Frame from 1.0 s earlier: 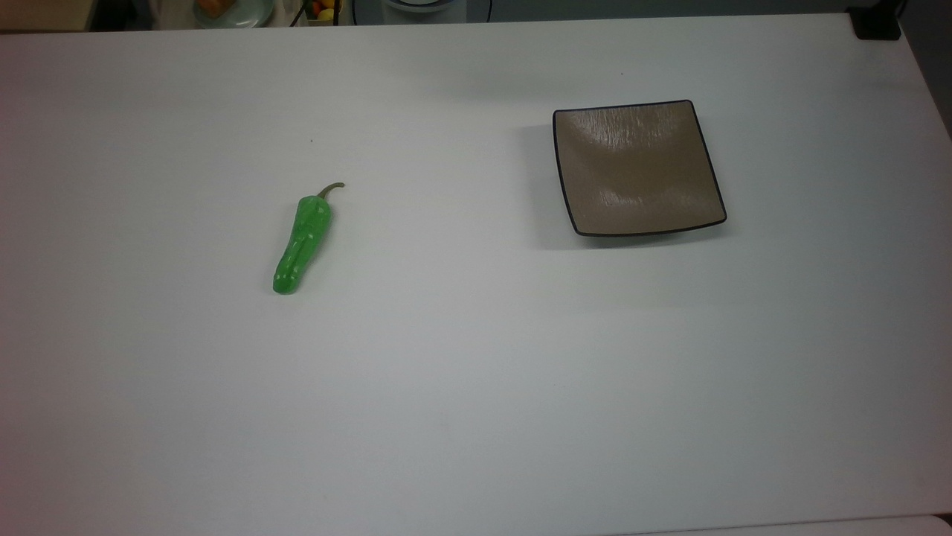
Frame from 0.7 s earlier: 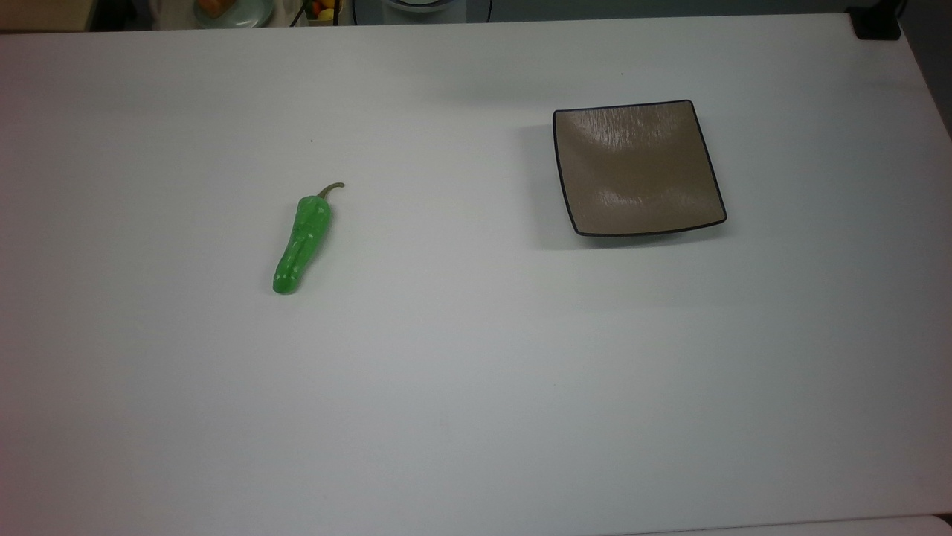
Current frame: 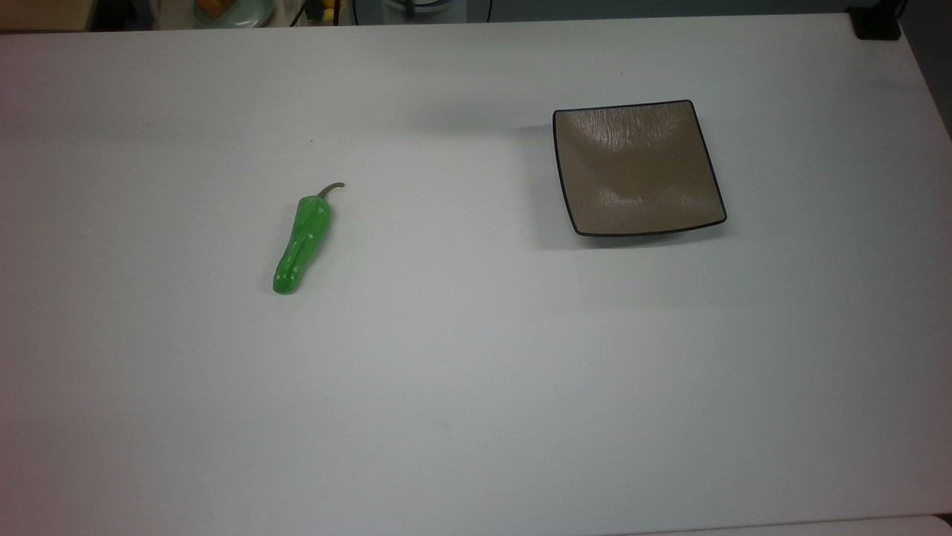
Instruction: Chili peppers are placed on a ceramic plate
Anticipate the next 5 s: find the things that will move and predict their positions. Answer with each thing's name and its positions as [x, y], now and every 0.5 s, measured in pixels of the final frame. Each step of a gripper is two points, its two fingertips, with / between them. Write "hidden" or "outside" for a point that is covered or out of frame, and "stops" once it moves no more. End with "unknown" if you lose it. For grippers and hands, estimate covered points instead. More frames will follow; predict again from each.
green chili pepper: [305, 240] [305, 240] [305, 240] [305, 240] [304, 240] [299, 238] [305, 224] [344, 166] [453, 105] [554, 103] [608, 126]
gripper: [321, 21]/[404, 19] [240, 132]/[312, 144] [256, 203]/[319, 217] [268, 245]/[327, 259] [274, 248]/[332, 262] [293, 256]/[321, 262] [294, 253]/[317, 258] [333, 188]/[359, 191] [452, 124]/[482, 121] [568, 114]/[597, 110] [613, 148]/[640, 145]

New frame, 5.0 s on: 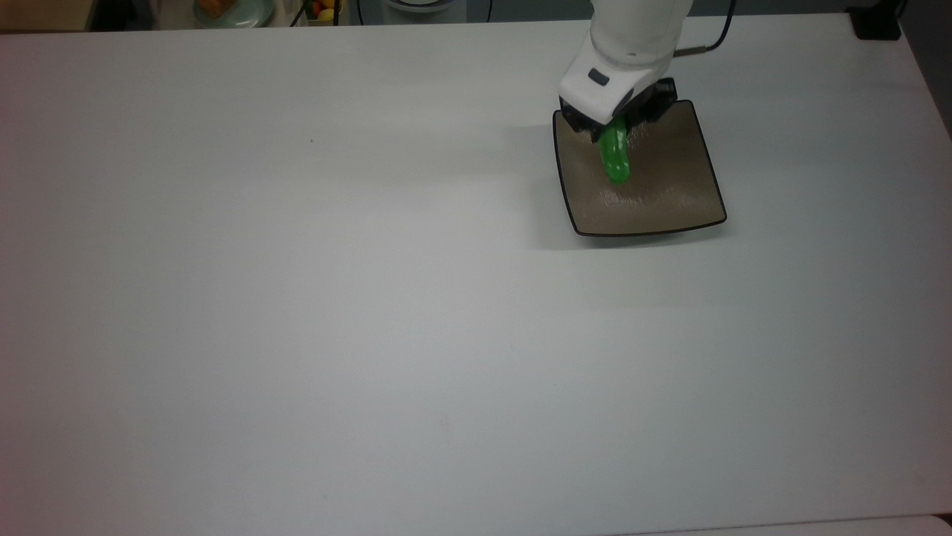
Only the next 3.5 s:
green chili pepper: [611, 128] [622, 155] [630, 172] [632, 176] [619, 174] stops
gripper: [614, 152]/[641, 149] [627, 181]/[653, 178] [637, 199]/[663, 196] [636, 203]/[669, 199] [624, 198]/[691, 189] [586, 113]/[662, 106] outside [361, 4]/[446, 1]

